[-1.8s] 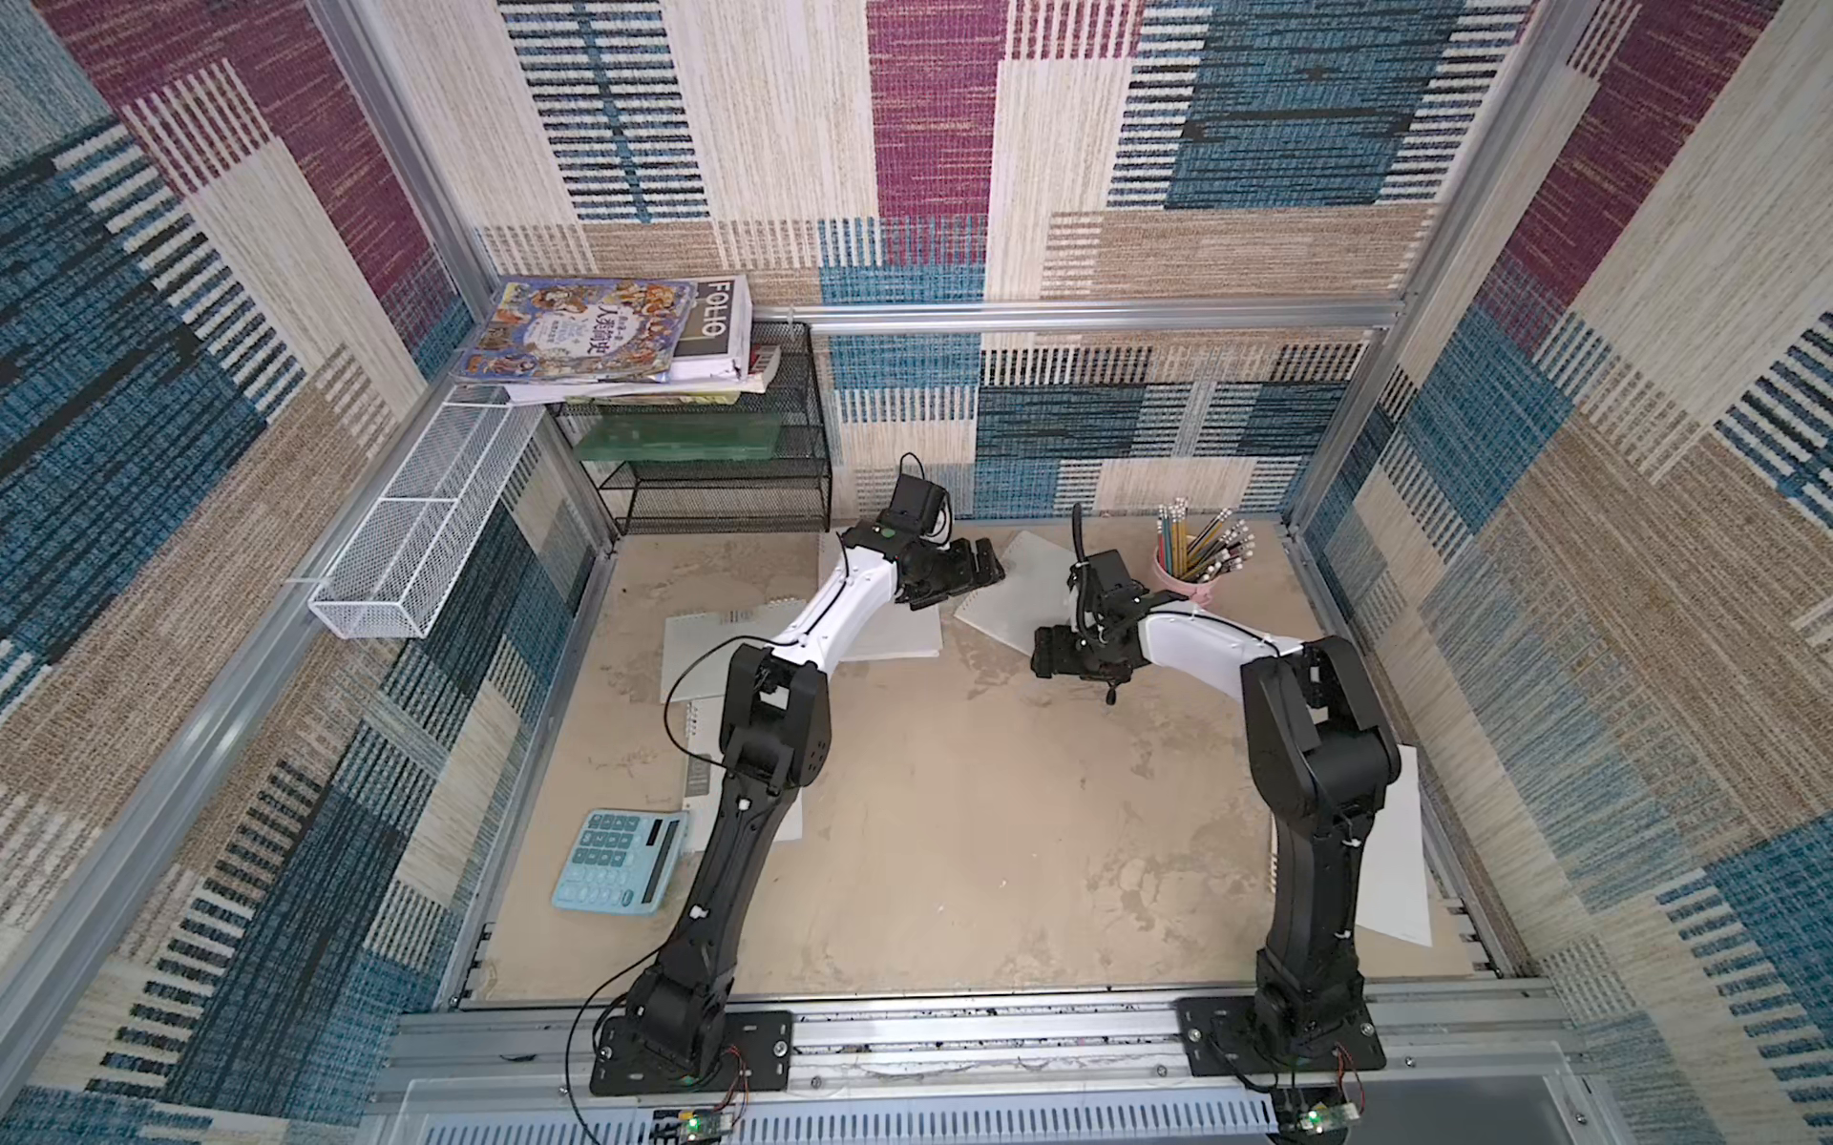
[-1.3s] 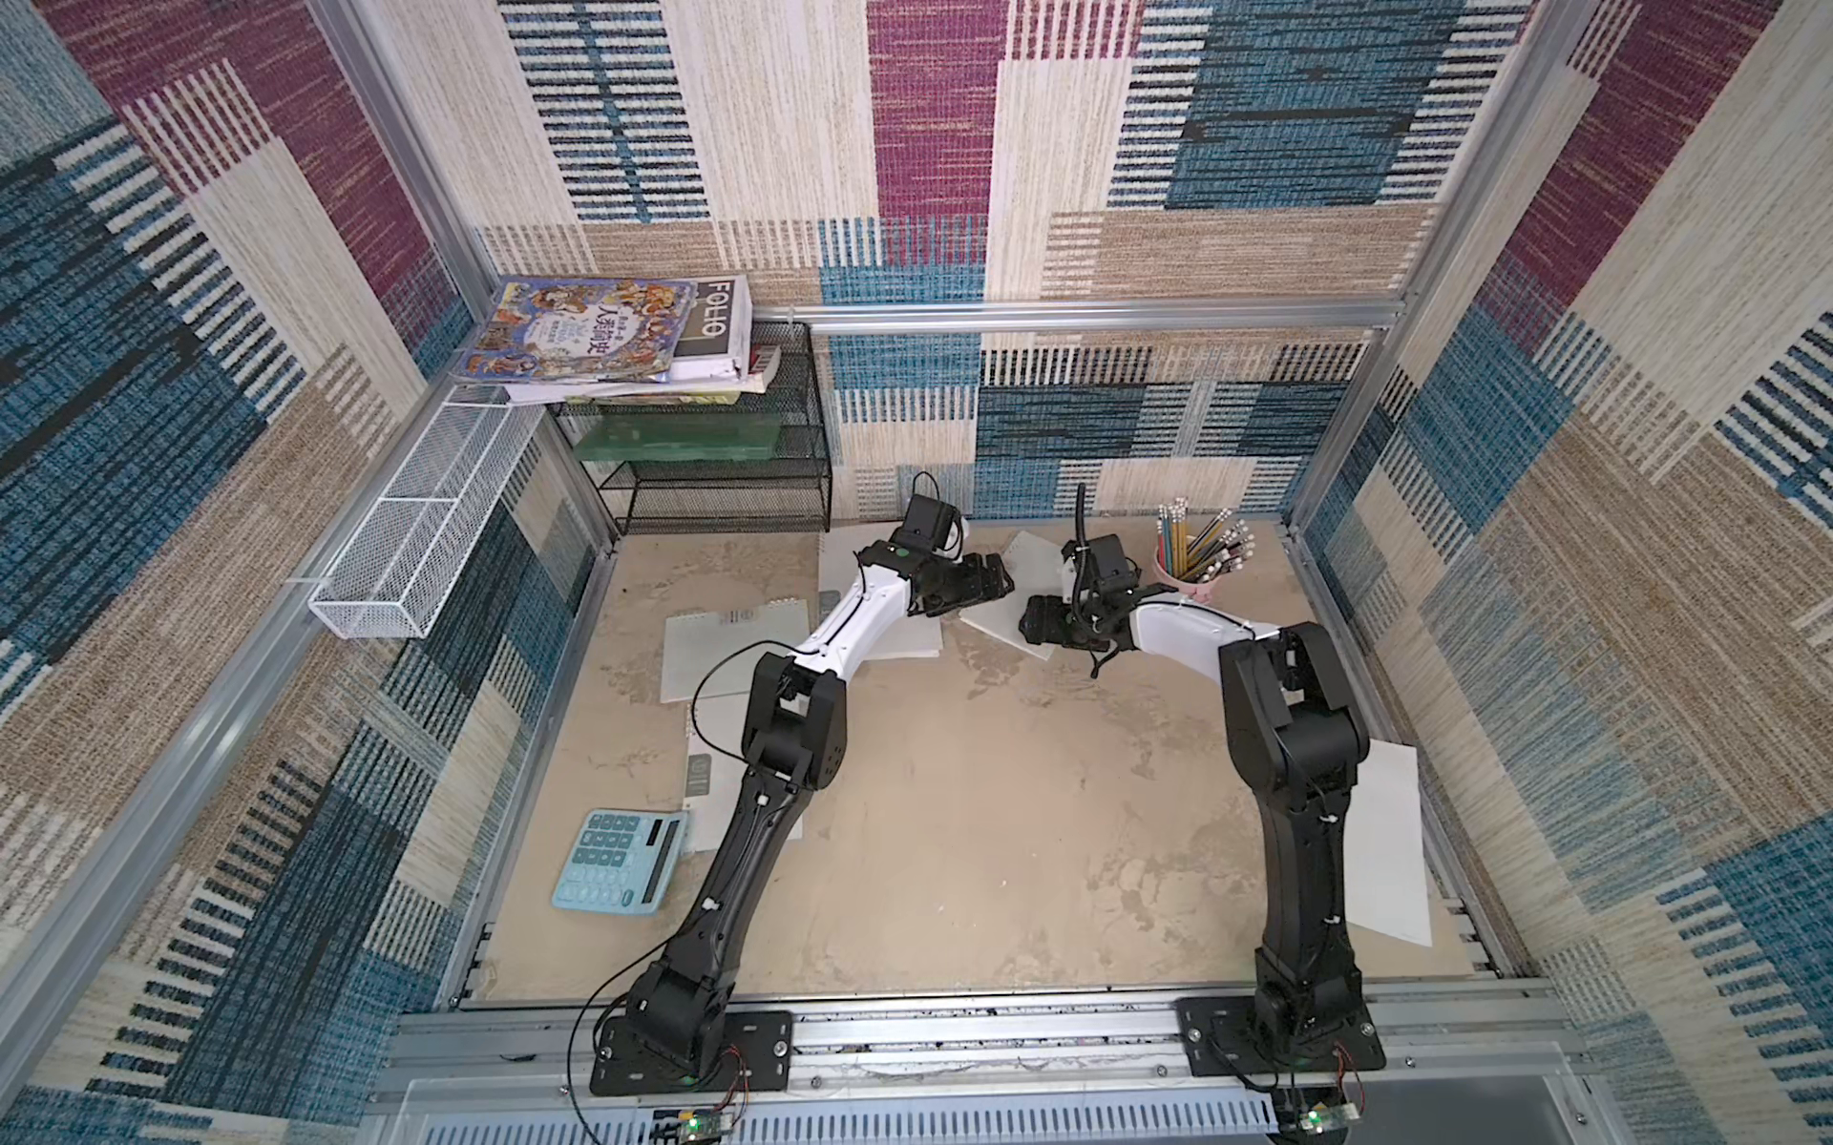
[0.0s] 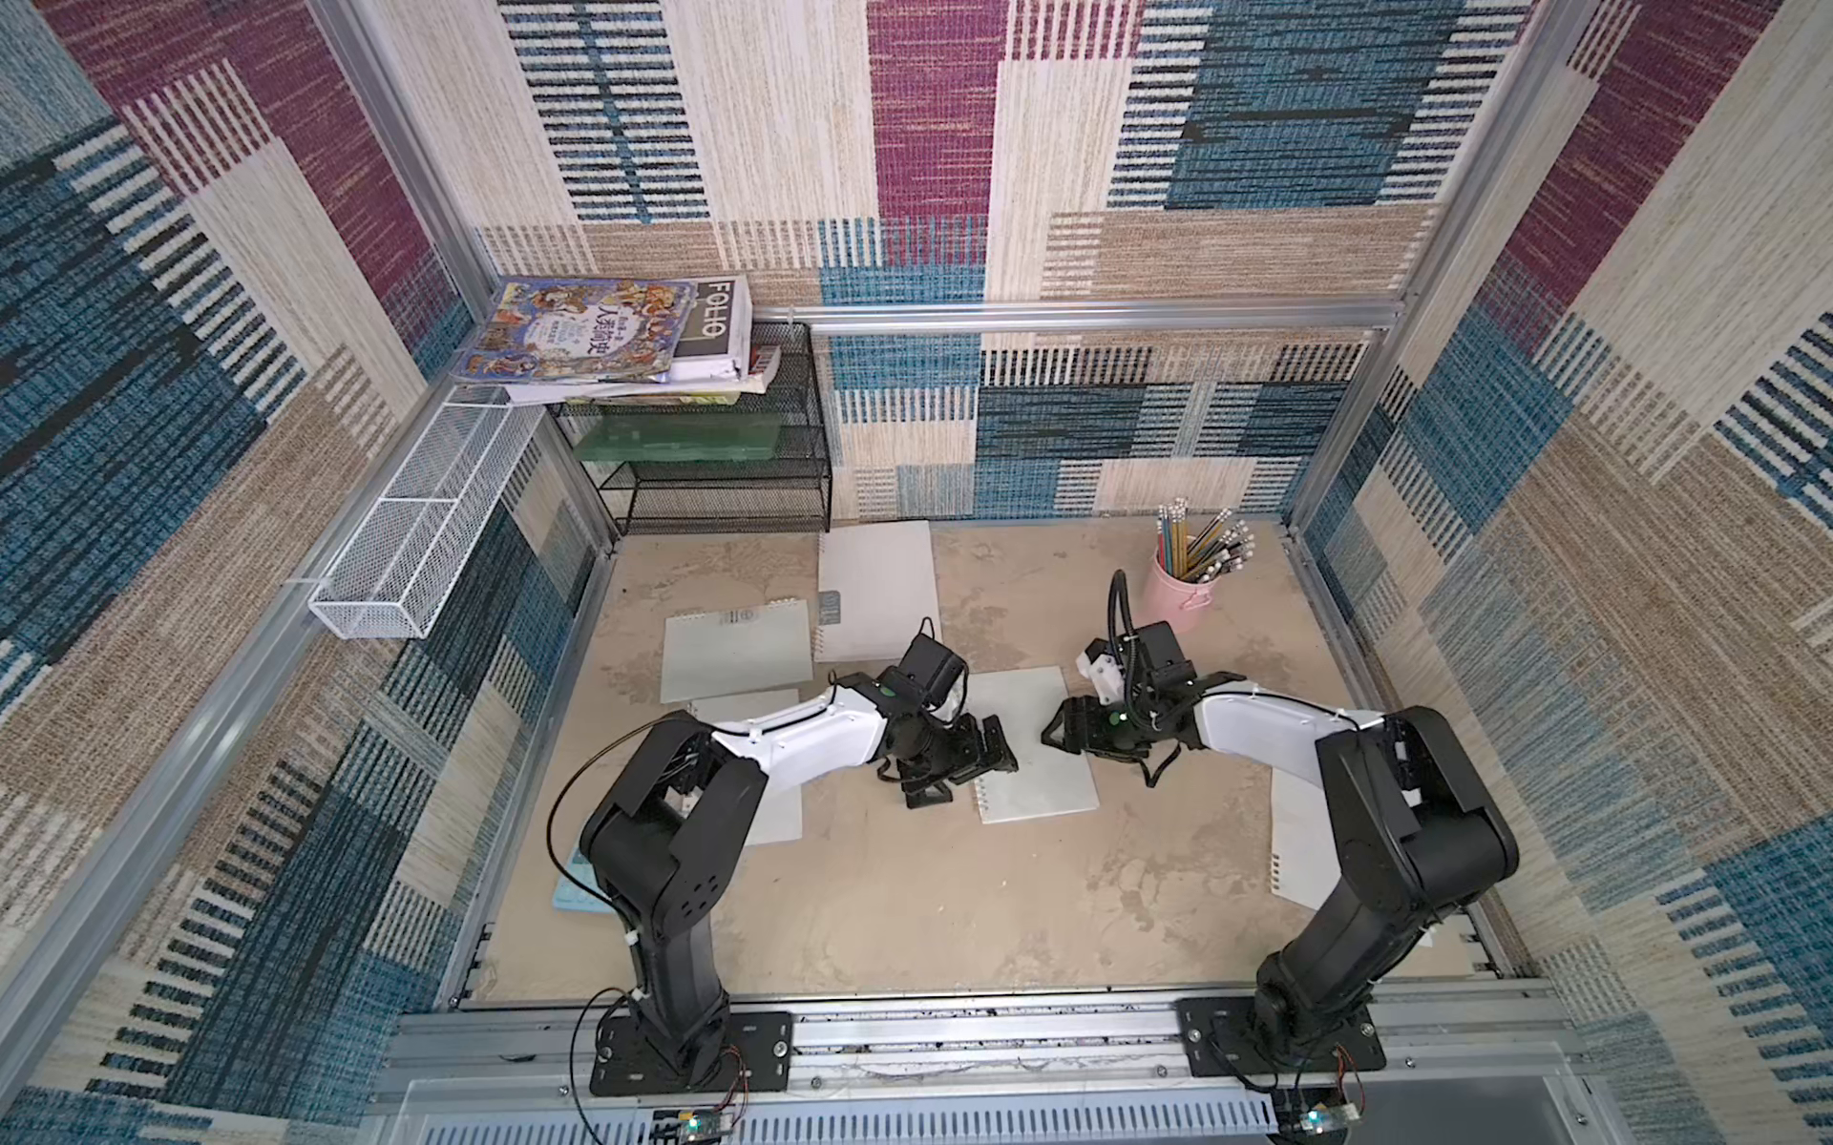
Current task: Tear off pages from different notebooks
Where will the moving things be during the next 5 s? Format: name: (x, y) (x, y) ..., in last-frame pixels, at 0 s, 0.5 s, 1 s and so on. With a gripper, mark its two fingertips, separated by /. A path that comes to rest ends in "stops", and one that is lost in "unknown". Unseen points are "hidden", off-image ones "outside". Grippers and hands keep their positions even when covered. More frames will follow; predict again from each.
white spiral notebook: (1028, 744) (1024, 737) (1015, 735) (1018, 739) (1052, 719) (1067, 705) (1049, 711) (1017, 727) (1000, 735) stops
white notebook page: hidden hidden hidden (1041, 738) (1098, 704) (1123, 686) (1107, 695) (1077, 712) (1056, 724) stops
robot's left gripper: (953, 795)/(1015, 765) (957, 764)/(1000, 741) (909, 765)/(956, 722) (910, 683)/(945, 640) (931, 657)/(945, 639) (915, 703)/(946, 667) (914, 724)/(946, 689) (913, 730)/(946, 697) (895, 746)/(931, 716) (919, 727)/(936, 712) (894, 736)/(933, 700)
robot's right gripper: (1045, 737)/(1082, 744) (1040, 717)/(1073, 722) (994, 694)/(1022, 695) (925, 717)/(949, 704) (962, 719)/(986, 711) (1061, 694)/(1104, 694) (1008, 719)/(1049, 713) (993, 738)/(1032, 731) (984, 747)/(1021, 739) (974, 752)/(1009, 745) (1007, 722)/(1046, 718)

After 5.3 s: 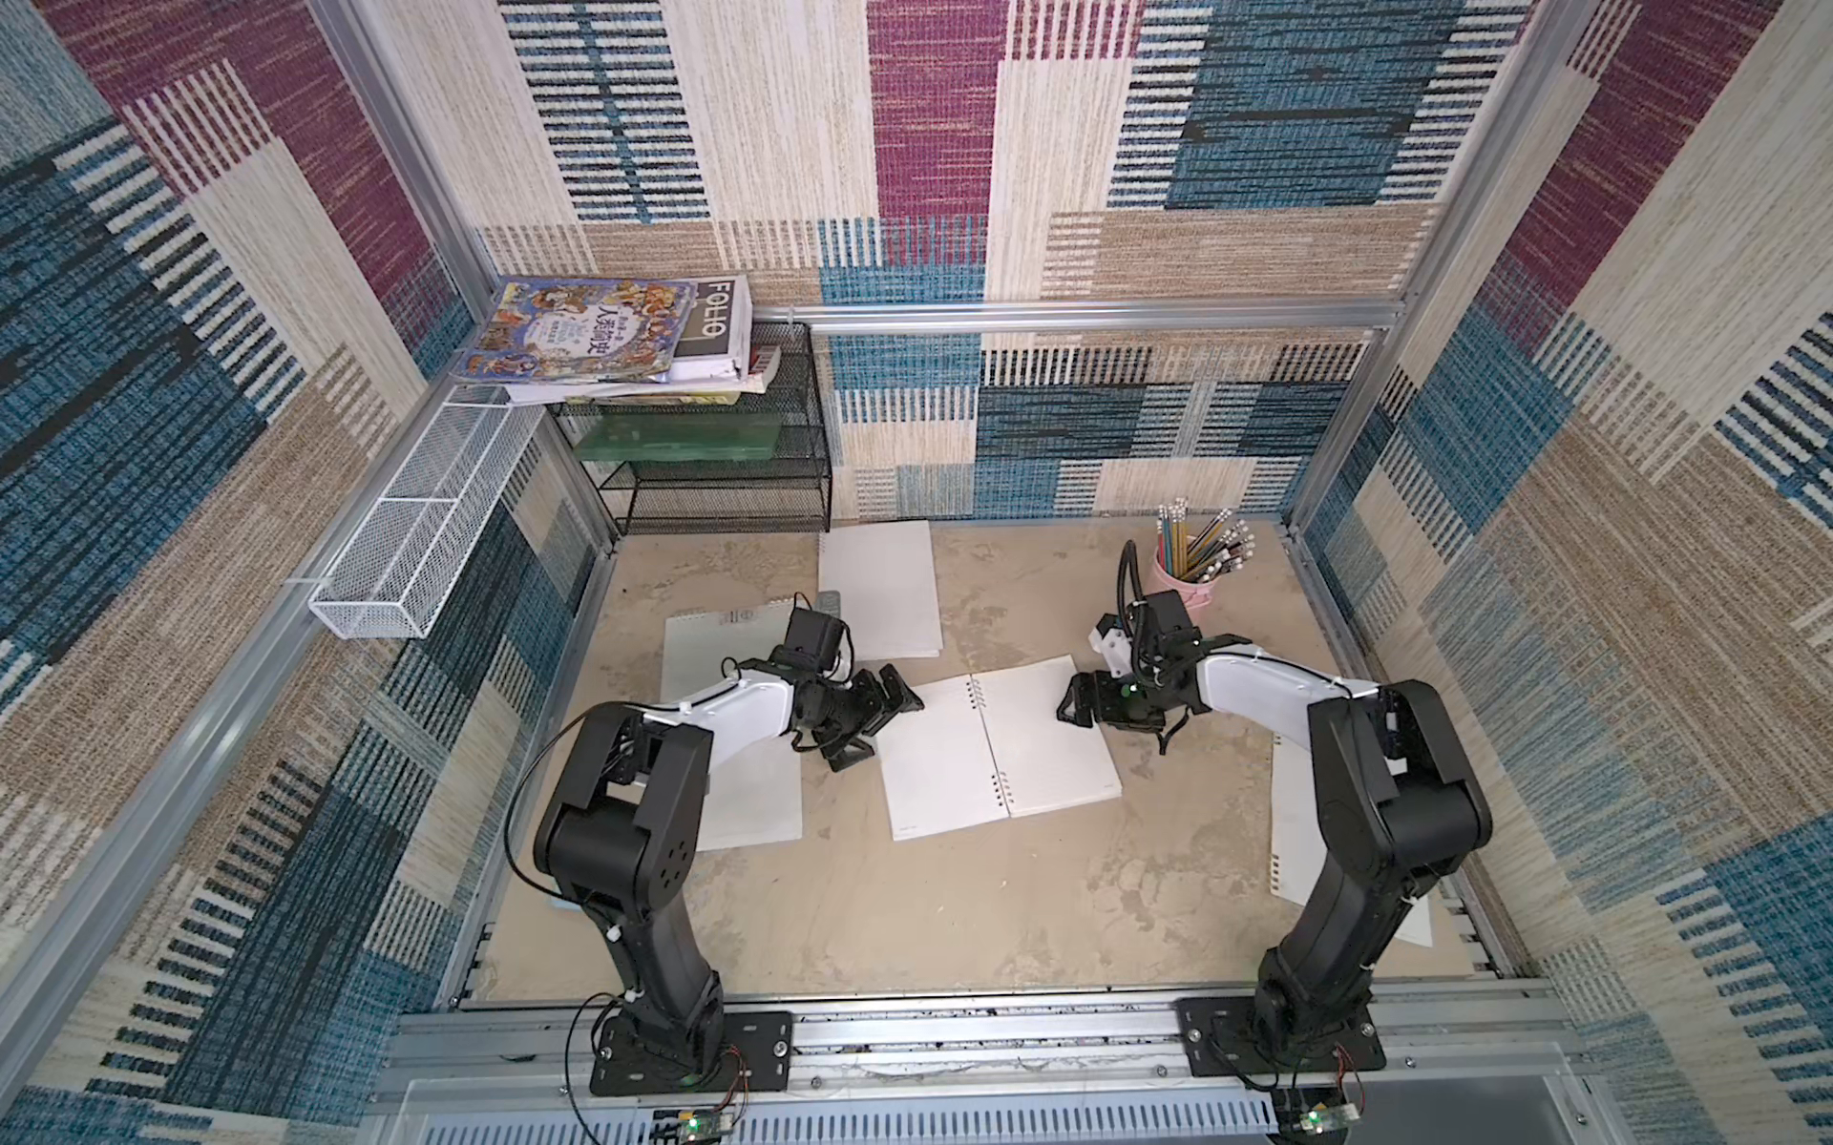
white spiral notebook: (994, 747) (974, 749) (954, 750) stops
white notebook page: (1048, 736) (1027, 739) (1005, 741) (1005, 741) (1005, 741) (1005, 737) (1005, 731) (1007, 724) (1003, 725) (992, 728) (1006, 733)
robot's left gripper: (873, 752)/(921, 708) (896, 743)/(921, 714) (901, 737)/(930, 696) (841, 749)/(886, 701) (835, 765)/(882, 717) (838, 762)/(884, 713) (842, 758)/(887, 710) (846, 756)/(890, 708) (845, 755)/(889, 707) (846, 755)/(889, 706) (831, 732)/(879, 684)
robot's right gripper: (1059, 715)/(1106, 719) (1036, 724)/(1074, 725) (1037, 707)/(1083, 705) (1006, 663)/(1056, 647) (1016, 716)/(1054, 714) (1011, 712)/(1045, 711) (1004, 704)/(1036, 701) (1001, 693)/(1031, 689) (993, 696)/(1021, 690) (972, 715)/(988, 711) (986, 722)/(1000, 719)

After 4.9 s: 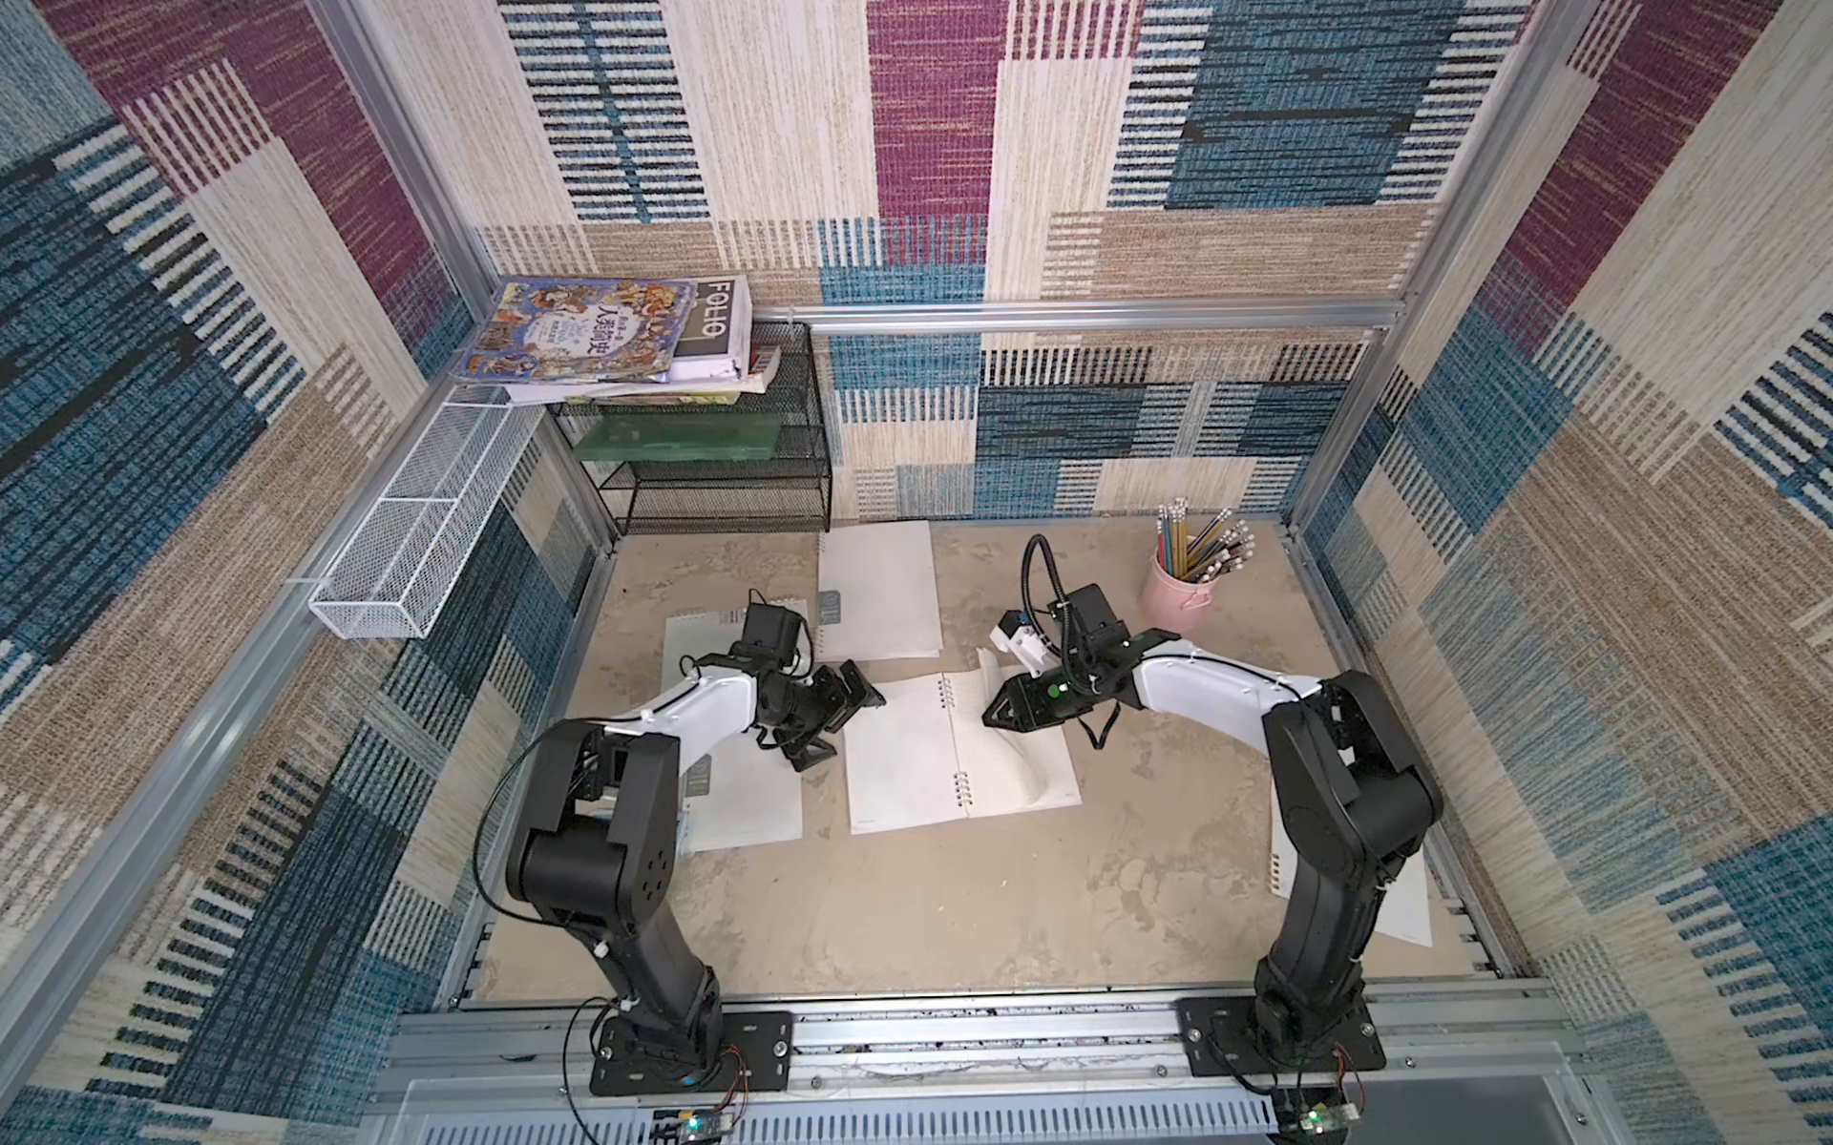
white notebook page: (1005, 733) (1011, 733) (1019, 732) (1027, 731) (1034, 730) (1036, 730) (1039, 730) stops
robot's left gripper: (837, 750)/(883, 701) (898, 659)/(951, 621) (964, 656)/(998, 635) (987, 661)/(998, 652) stops
robot's right gripper: (984, 720)/(998, 717) (994, 724)/(1010, 720) (1002, 731)/(1019, 727) (1006, 727)/(1023, 723) (1010, 727)/(1026, 723) (1018, 708)/(1050, 703) (1030, 697)/(1053, 694) (1041, 711)/(1057, 709) (1031, 715)/(1053, 711) stops

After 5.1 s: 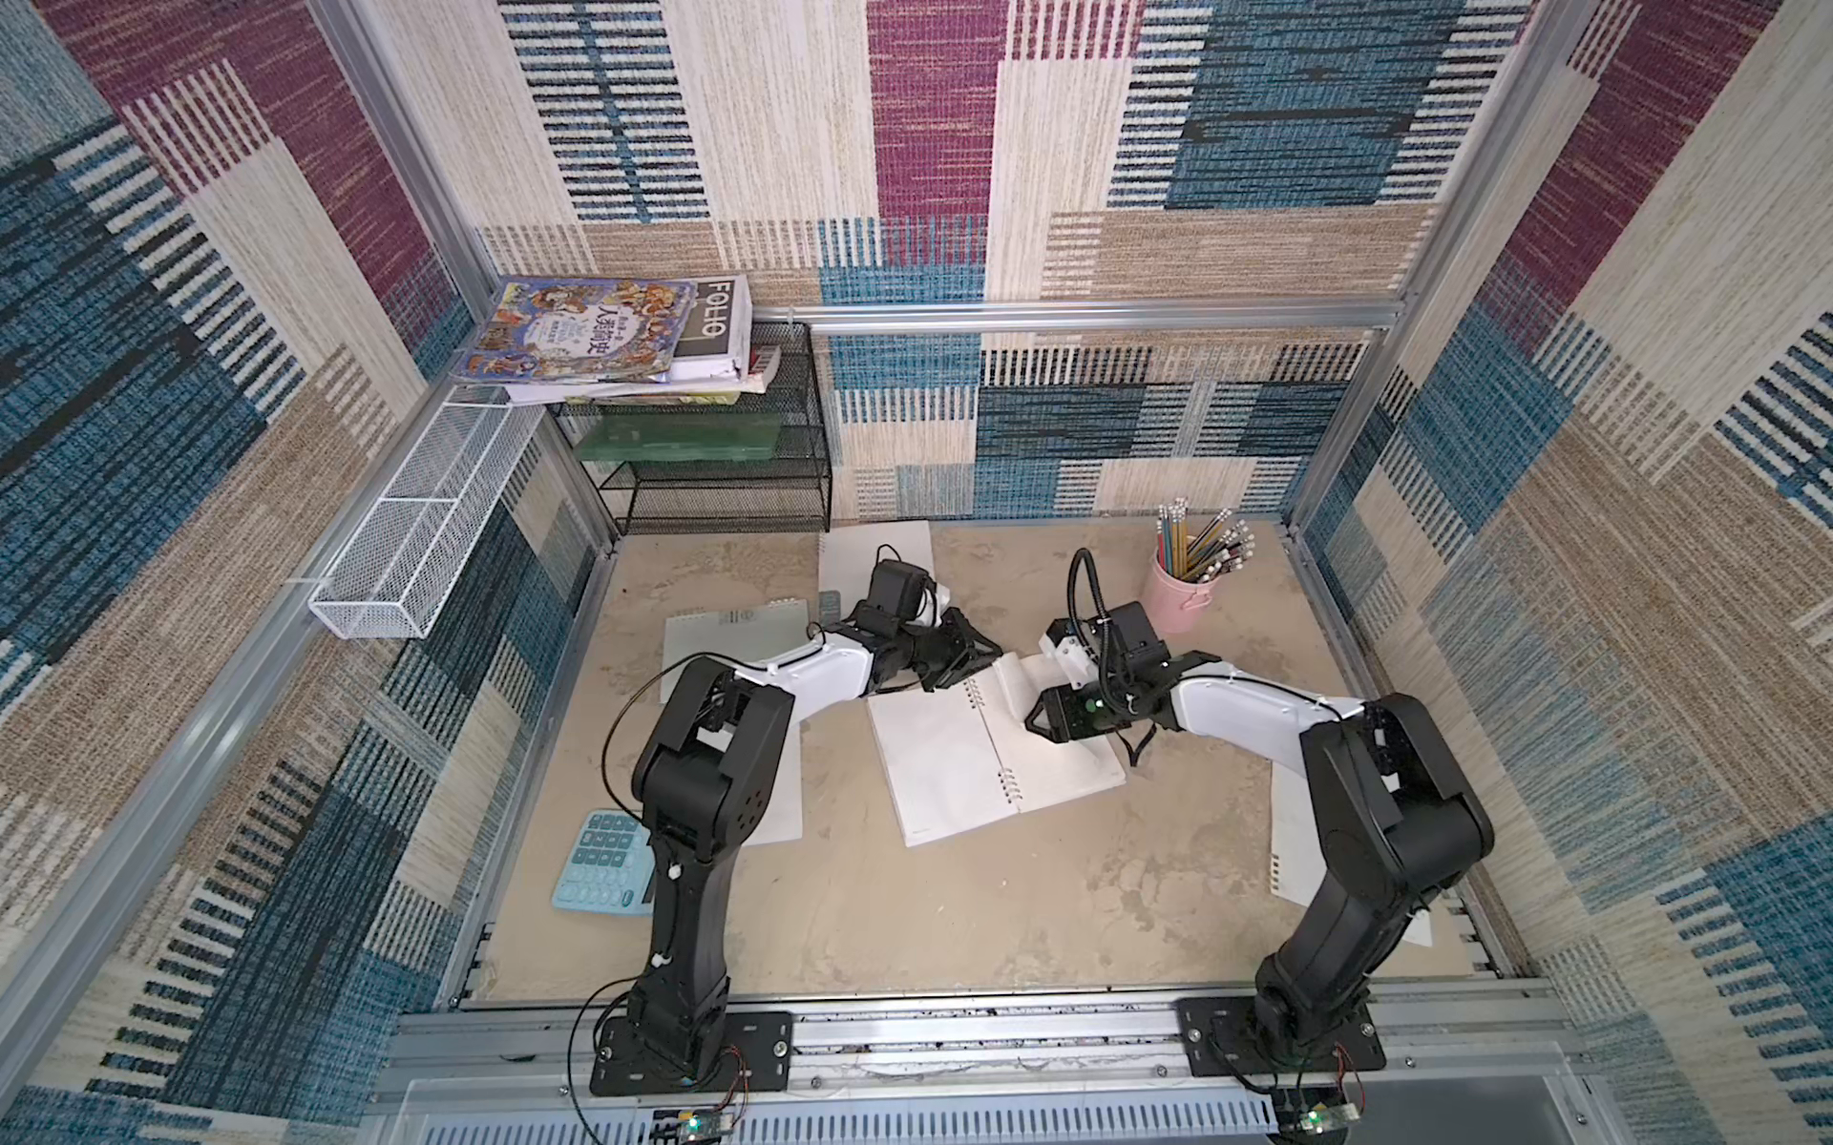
white notebook page: (1051, 727) (1051, 727) (1051, 727) (1051, 725) (1047, 722) (1040, 721) (1034, 721) (974, 727) (962, 756) (980, 753) (1031, 730)
robot's left gripper: (995, 660)/(1002, 652) (993, 665)/(999, 658) (995, 663)/(996, 662) (999, 652)/(1000, 651) (974, 671)/(975, 671) (932, 704)/(933, 703) (863, 724)/(885, 702) (834, 697)/(868, 665) (888, 689)/(918, 669) (943, 729)/(970, 718) (959, 767)/(968, 763)
robot's right gripper: (1029, 724)/(1054, 719) (1027, 726)/(1053, 721) (1026, 723)/(1051, 718) (1033, 689)/(1073, 687) (1036, 695)/(1064, 698) (1026, 694)/(1050, 695) (1023, 699)/(1028, 698) (973, 712)/(975, 711) (959, 734)/(960, 734) (970, 717)/(971, 716) (999, 702)/(1000, 702)

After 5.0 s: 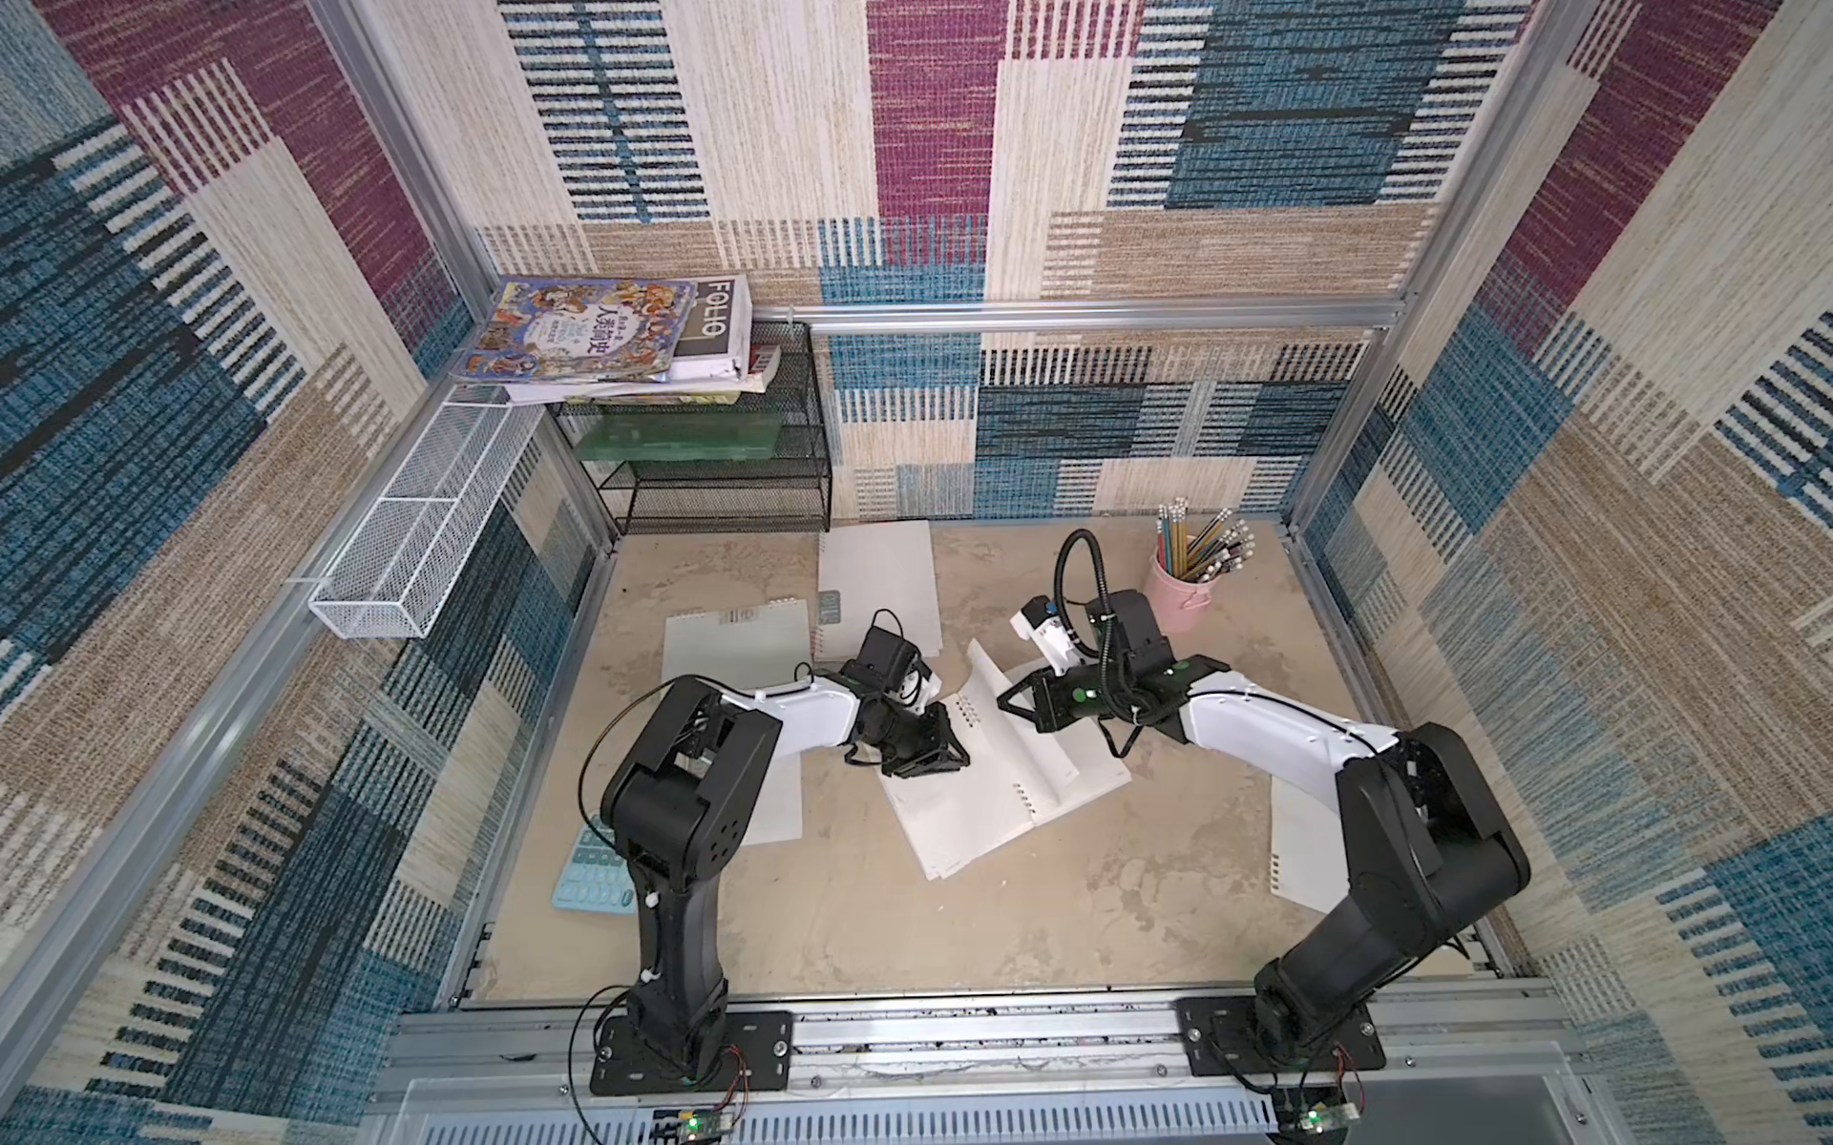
white spiral notebook: (997, 764) (1008, 744) (1000, 743) (990, 749) (974, 753) (954, 756) (945, 753) (945, 753) (945, 753) (962, 747) (968, 741)
white notebook page: (1031, 730) (974, 744) (963, 774) (959, 815) (957, 879) (1186, 724) (1272, 796) (1252, 805) stops
robot's left gripper: (959, 767)/(968, 763) (967, 754)/(969, 753) (955, 750)/(956, 748) (948, 742)/(949, 741) (943, 740)/(944, 738) (922, 729)/(938, 714) (871, 726)/(897, 701) (823, 739)/(854, 709) (837, 727)/(884, 682) (868, 723)/(904, 684) (891, 725)/(917, 681)
robot's right gripper: (999, 702)/(1000, 702) (972, 757)/(972, 756) (969, 798)/(969, 797) (978, 839)/(978, 838) (974, 866)/(974, 865) (1212, 698)/(1213, 698) (1325, 769)/(1341, 781) (1263, 695)/(1333, 729) (1040, 718)/(1094, 727) (1014, 711)/(1064, 720) (1004, 706)/(1050, 713)

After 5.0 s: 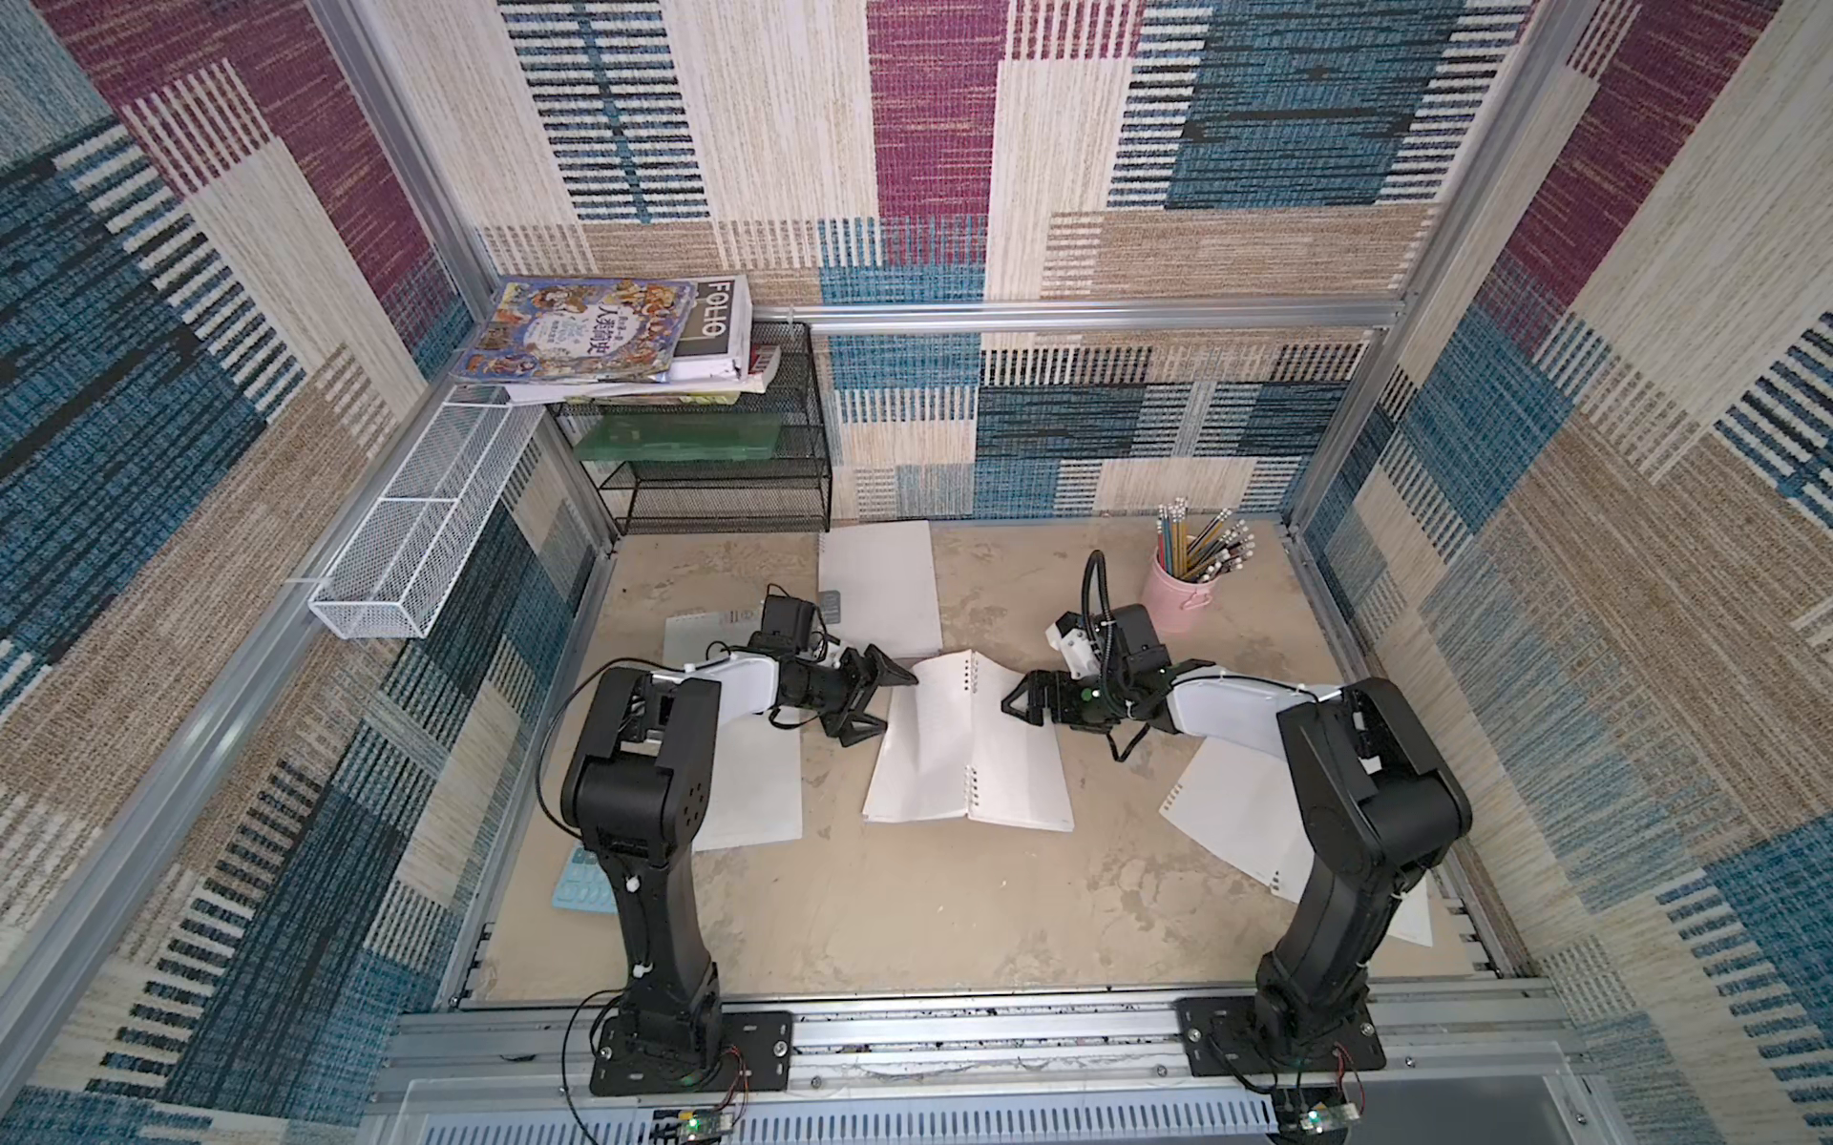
white spiral notebook: (968, 741) (938, 737) (913, 735) (917, 743) (953, 712) (999, 614) (1014, 595) stops
white notebook with grey label: (742, 767) (742, 767) (742, 767) (742, 767) (742, 767) (742, 767) (742, 767) (742, 767) (742, 767) (751, 767) (798, 767)
robot's left gripper: (891, 725)/(917, 681) (919, 724)/(944, 678) (913, 719)/(941, 664) (910, 706)/(947, 659) (937, 672)/(939, 668) (983, 568)/(985, 565) (964, 571)/(996, 527) (921, 567)/(962, 525) (709, 737)/(766, 686) (682, 785)/(735, 732) (718, 769)/(760, 730)
robot's right gripper: (1004, 706)/(1050, 713) (968, 706)/(1007, 712) (948, 694)/(985, 702) (946, 699)/(984, 707) (1007, 681)/(1044, 693) (1065, 667)/(1111, 677) (1068, 679)/(1115, 687) (1058, 669)/(1105, 674) (996, 657)/(1041, 648) (944, 710)/(990, 692) (945, 720)/(990, 701)

